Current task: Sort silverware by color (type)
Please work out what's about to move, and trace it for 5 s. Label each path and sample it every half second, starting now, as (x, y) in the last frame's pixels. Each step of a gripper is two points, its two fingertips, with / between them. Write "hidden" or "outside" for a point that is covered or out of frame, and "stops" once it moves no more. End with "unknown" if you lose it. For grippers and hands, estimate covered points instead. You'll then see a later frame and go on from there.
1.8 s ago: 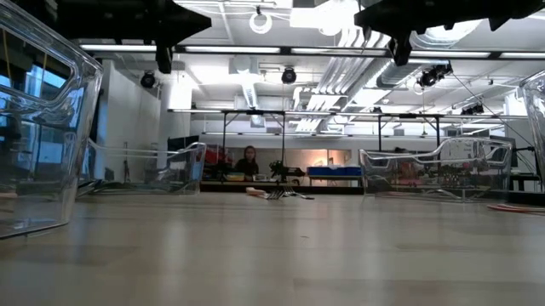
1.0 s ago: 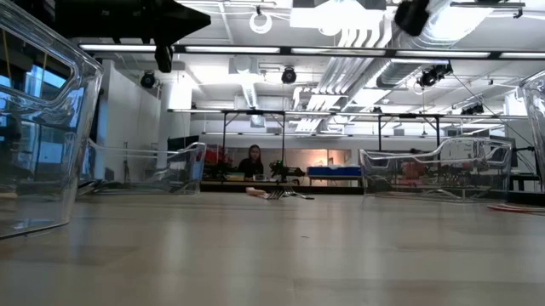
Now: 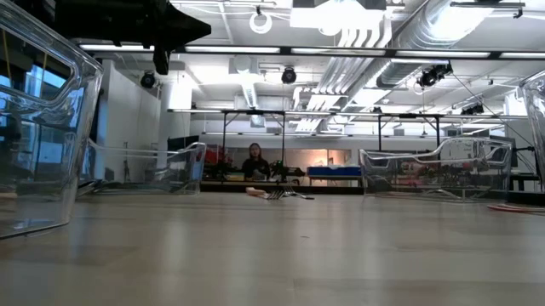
robot's left gripper: (212, 30)/(212, 30) (212, 30)/(212, 30) (212, 30)/(212, 30) (212, 30)/(212, 30) (212, 29)/(212, 29) (212, 30)/(212, 30) (212, 30)/(212, 30) (212, 30)/(212, 30) (212, 28)/(212, 28) (212, 10)/(212, 10) (218, 4)/(218, 4)
robot's right gripper: outside outside outside outside outside outside outside outside (321, 50)/(320, 70) (287, 7)/(287, 30) (319, 7)/(317, 25)

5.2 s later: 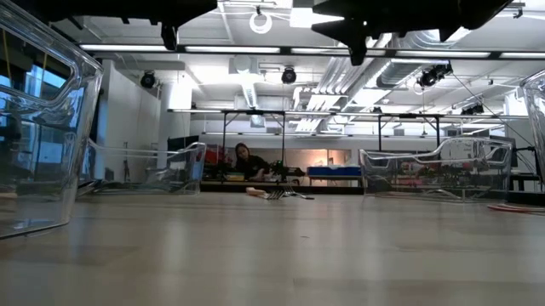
wooden-handled fork: (36, 196) (36, 196) (36, 196) (36, 196) (36, 196) (36, 196) (36, 196) (36, 197) (41, 191) (112, 160) (224, 73)
robot's left gripper: (218, 4)/(218, 4) (218, 5)/(218, 5) (218, 5)/(218, 5) (209, 46)/(209, 42) (96, 143)/(104, 138) (54, 175)/(65, 178) (28, 196)/(40, 203) (31, 200)/(44, 203) (40, 202)/(41, 203) (131, 163)/(131, 163) (256, 39)/(256, 39)
robot's right gripper: (313, 12)/(312, 26) (309, 17)/(309, 18) (309, 17)/(309, 17) (309, 17)/(309, 17) (309, 21)/(309, 21) (310, 27)/(310, 27) (311, 33)/(311, 33) (311, 36)/(311, 36) (311, 36)/(311, 36) (311, 35)/(311, 35) (310, 14)/(310, 14)

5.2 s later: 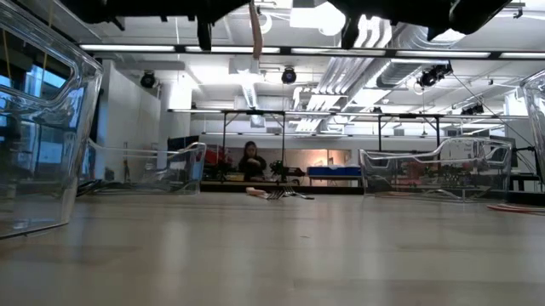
wooden-handled fork: (256, 31) (252, 26) (247, 23) hidden hidden hidden (2, 205) stops
robot's right gripper: outside outside outside (308, 18)/(308, 18) (308, 25)/(308, 25) (308, 28)/(308, 28) (308, 29)/(308, 29) (308, 32)/(308, 32) (309, 34)/(309, 34) (308, 32)/(308, 32) (309, 6)/(309, 6)

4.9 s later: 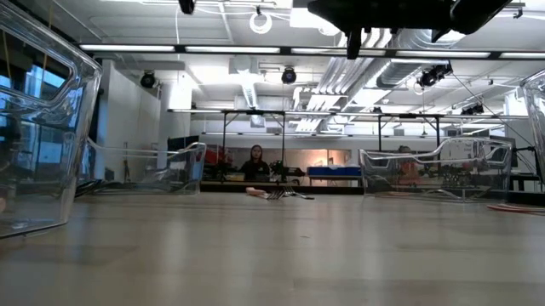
robot's left gripper: outside (238, 11)/outside (237, 0)/outside (238, 4)/(238, 4) (238, 4)/(238, 4) (238, 4)/(238, 4) (238, 4)/(238, 4) (238, 6)/(238, 6) (238, 10)/(238, 10) stops
robot's right gripper: (308, 9)/(308, 9) (309, 4)/(309, 4) (309, 5)/(309, 5) (308, 10)/(308, 10) (308, 21)/(308, 28) (310, 25)/(310, 51) (399, 70)/(405, 95) outside outside outside outside

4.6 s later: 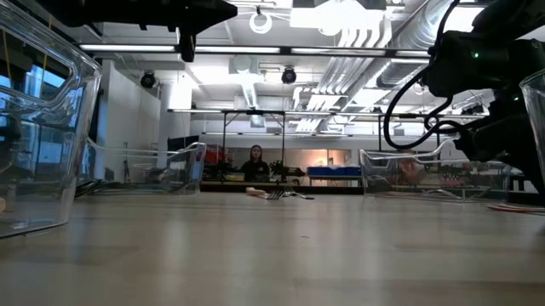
silver metal fork: (526, 207) (523, 208) (492, 200) (362, 126) (301, 54) (305, 42) (330, 64) (390, 114) (421, 156) (429, 180) (430, 191)
robot's left gripper: (238, 12)/(238, 12) (238, 12)/(238, 12) (238, 12)/(238, 12) (238, 12)/(238, 12) (238, 4)/(238, 4) outside (246, 0)/(246, 0) (246, 3)/(246, 3) stops
robot's right gripper: outside outside outside (342, 127)/(342, 127) (289, 28)/(289, 28) (285, 5)/(285, 5) (307, 39)/(307, 39) (387, 114)/(387, 114) (426, 157)/(426, 157) (429, 182)/(429, 182) (428, 193)/(428, 193)

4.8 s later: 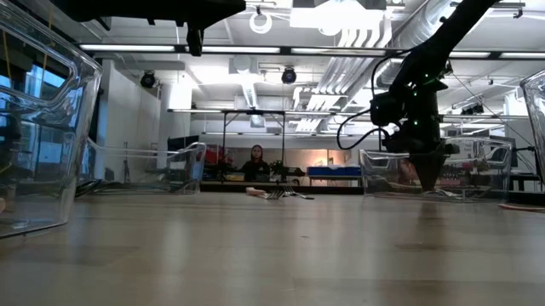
robot's left gripper: (246, 6)/(246, 6) (246, 8)/(246, 8) (246, 8)/(246, 8) (246, 8)/(246, 8) (246, 8)/(246, 8) (246, 11)/(246, 11) (242, 1)/(242, 1) outside stops
robot's right gripper: (429, 192)/(429, 192) (427, 194)/(429, 194) (421, 180)/(428, 180) (393, 132)/(400, 136) (337, 50)/(337, 61) (330, 39)/(330, 40) (323, 5)/(323, 5) outside outside outside (421, 78)/(421, 78)

